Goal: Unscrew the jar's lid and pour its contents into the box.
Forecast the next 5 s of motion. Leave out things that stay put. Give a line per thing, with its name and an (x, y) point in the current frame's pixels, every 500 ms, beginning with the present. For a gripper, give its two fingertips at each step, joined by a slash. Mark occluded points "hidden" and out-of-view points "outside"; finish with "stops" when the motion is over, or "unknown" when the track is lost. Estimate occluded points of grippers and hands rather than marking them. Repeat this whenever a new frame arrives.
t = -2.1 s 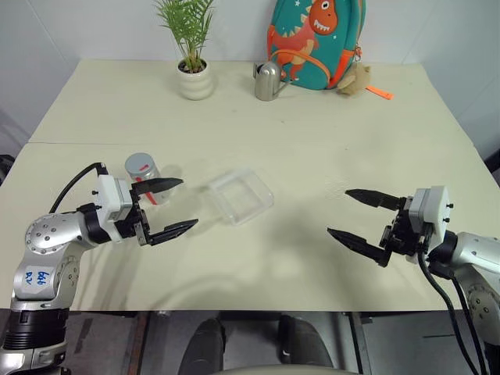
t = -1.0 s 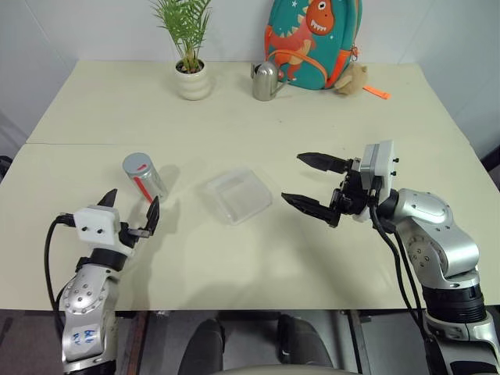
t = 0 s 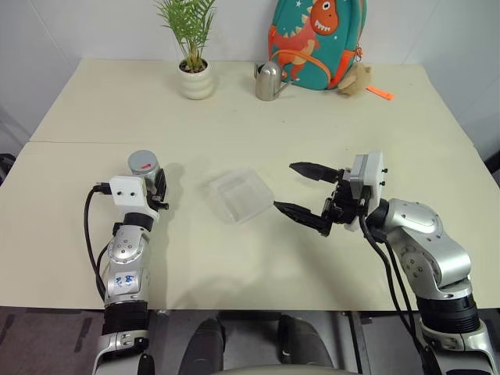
silver jar with red stripe: (150, 178) (176, 167) (203, 168) (209, 175) (232, 200) (218, 190) (220, 188) stops
gray lid with red arrow: (143, 162) (169, 150) (197, 151) (204, 157) (229, 181) (214, 172) (217, 170) (219, 163) (218, 170) stops
left gripper: (134, 170)/(162, 169) (165, 158)/(193, 167) (193, 162)/(215, 183) (202, 165)/(225, 187) (236, 184)/(252, 214) (222, 177)/(235, 202) (223, 175)/(237, 200) (225, 170)/(239, 195) (225, 175)/(238, 200) stops
right gripper: (289, 165)/(273, 202) (243, 132)/(225, 173) (199, 132)/(179, 168) (198, 141)/(187, 171) (212, 168)/(221, 205) (220, 141)/(227, 188) (205, 143)/(202, 187) (200, 137)/(198, 180) (274, 122)/(268, 158) (219, 134)/(217, 179) (205, 139)/(201, 182)

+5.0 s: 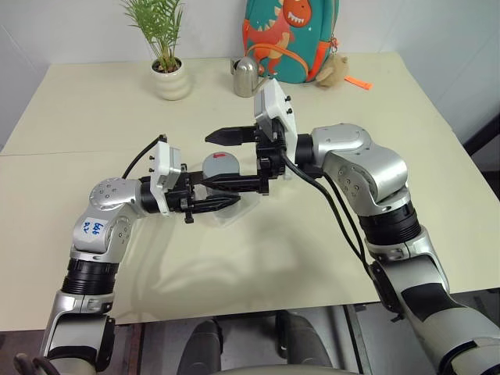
silver jar with red stripe: (223, 187) (223, 187) (223, 189) (223, 189) (223, 190) (223, 190) (223, 190) (222, 187) (215, 178) (208, 170) (197, 141)
gray lid with red arrow: (221, 167) (221, 167) (220, 170) (220, 170) (220, 171) (220, 172) (221, 157) (231, 143) (274, 168) (317, 193) (318, 193)
left gripper: (227, 173)/(241, 198) (227, 173)/(241, 198) (227, 176)/(241, 200) (227, 176)/(241, 200) (227, 176)/(241, 201) (227, 177)/(241, 201) (227, 177)/(241, 201) (226, 174)/(240, 198) (218, 166)/(233, 189) (211, 159)/(227, 180) (204, 125)/(213, 152)
right gripper: (205, 139)/(201, 182) (220, 140)/(216, 181) (223, 146)/(222, 187) (211, 141)/(209, 184) (210, 144)/(208, 184) (210, 144)/(208, 186) (212, 133)/(209, 169) (224, 124)/(220, 149) (274, 147)/(263, 170) (324, 170)/(305, 191) (318, 167)/(303, 199)

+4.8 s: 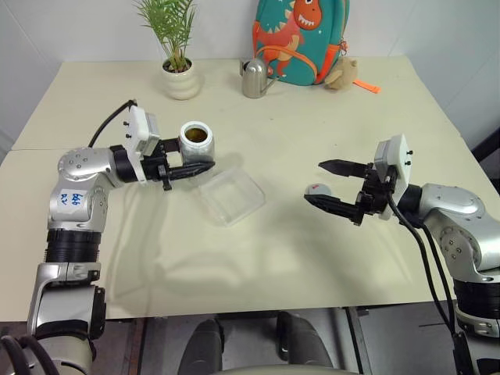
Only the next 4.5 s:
silver jar with red stripe: (198, 153) (195, 122) (220, 148) (185, 147) (150, 145) (120, 152) (105, 163) stops
left gripper: (202, 141)/(216, 163) (208, 102)/(208, 134) (233, 156)/(237, 146) (187, 150)/(201, 143) (141, 144)/(165, 139) (105, 148)/(134, 145) (88, 163)/(121, 165) (79, 184)/(116, 196) (129, 182)/(156, 210) (170, 173)/(190, 209)
right gripper: (318, 164)/(304, 196) (317, 172)/(302, 203) (313, 168)/(295, 198) (308, 169)/(291, 200) (302, 169)/(287, 201) (299, 171)/(286, 203) (299, 171)/(285, 204) (298, 175)/(286, 208) (314, 175)/(302, 210) (328, 177)/(316, 212)

